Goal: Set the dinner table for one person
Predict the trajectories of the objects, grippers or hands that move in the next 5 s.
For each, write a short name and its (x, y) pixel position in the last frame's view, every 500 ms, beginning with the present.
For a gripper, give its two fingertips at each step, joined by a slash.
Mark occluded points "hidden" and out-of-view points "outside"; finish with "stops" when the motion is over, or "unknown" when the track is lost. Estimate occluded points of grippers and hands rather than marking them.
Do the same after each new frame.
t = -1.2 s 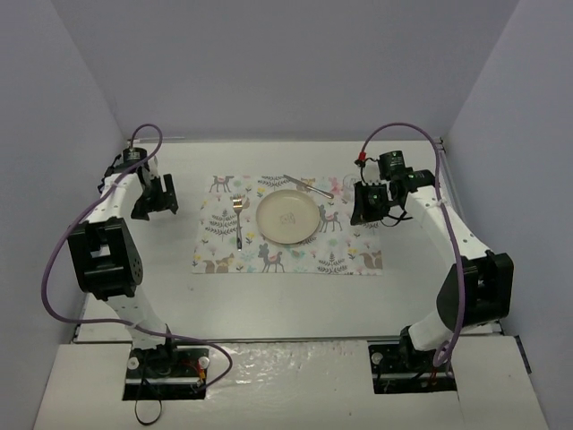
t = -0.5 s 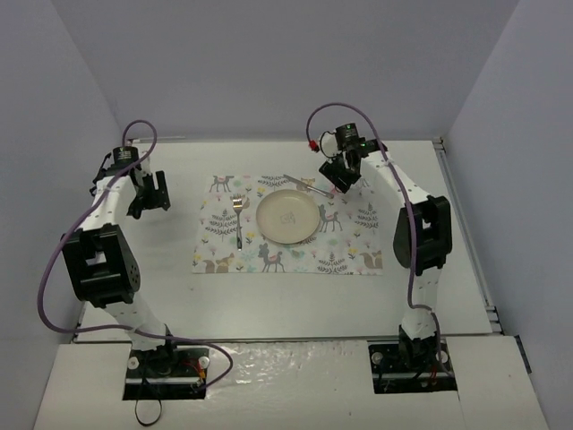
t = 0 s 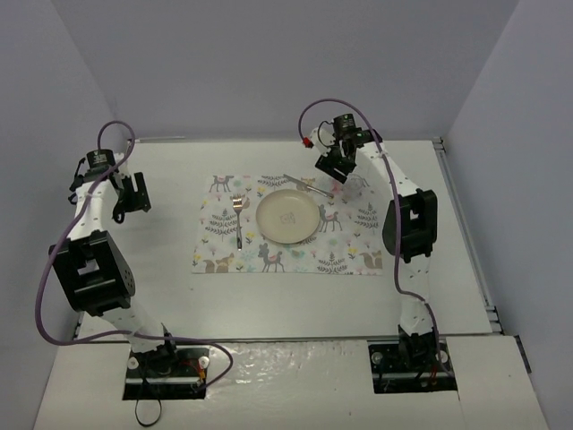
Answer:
silver table knife: (308, 186) (308, 186) (308, 186) (309, 186) (312, 181) (331, 159) (343, 178) (346, 213) (347, 225) (342, 219) (338, 218)
robot's left gripper: (124, 216)/(147, 210) (115, 219)/(139, 212) (112, 221)/(135, 214) (114, 225)/(137, 218) (116, 228)/(139, 220) (117, 226)/(139, 218) (117, 223)/(140, 215) (119, 228)/(142, 220) (118, 229)/(141, 222) (119, 232)/(142, 226) (119, 236)/(142, 229)
robot's right gripper: (337, 179)/(345, 164) (322, 186)/(328, 173) (312, 191)/(317, 177) (307, 194)/(311, 185) (312, 190)/(312, 190) (328, 140)/(328, 139) (343, 198)/(344, 198) (347, 222)/(348, 221) (347, 237)/(347, 237) (343, 231)/(343, 231) (337, 227)/(337, 227)

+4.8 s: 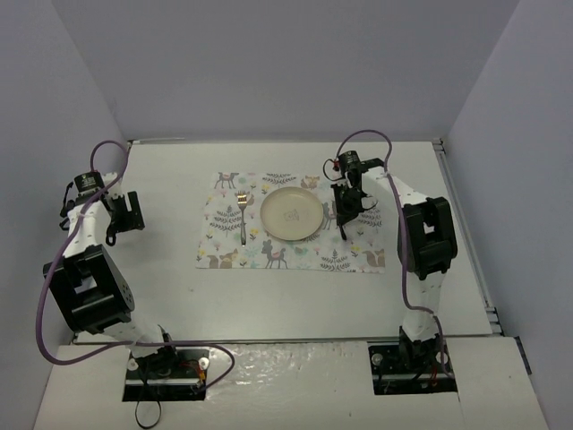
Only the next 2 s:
robot's left gripper: (118, 233)/(142, 227) (119, 235)/(142, 229) (145, 214)/(167, 213) (199, 228)/(215, 232) (197, 242)/(213, 246)
robot's right gripper: (338, 224)/(339, 224) (326, 226)/(341, 225) (351, 163)/(379, 150) (403, 229)/(435, 222) (422, 217)/(457, 218)

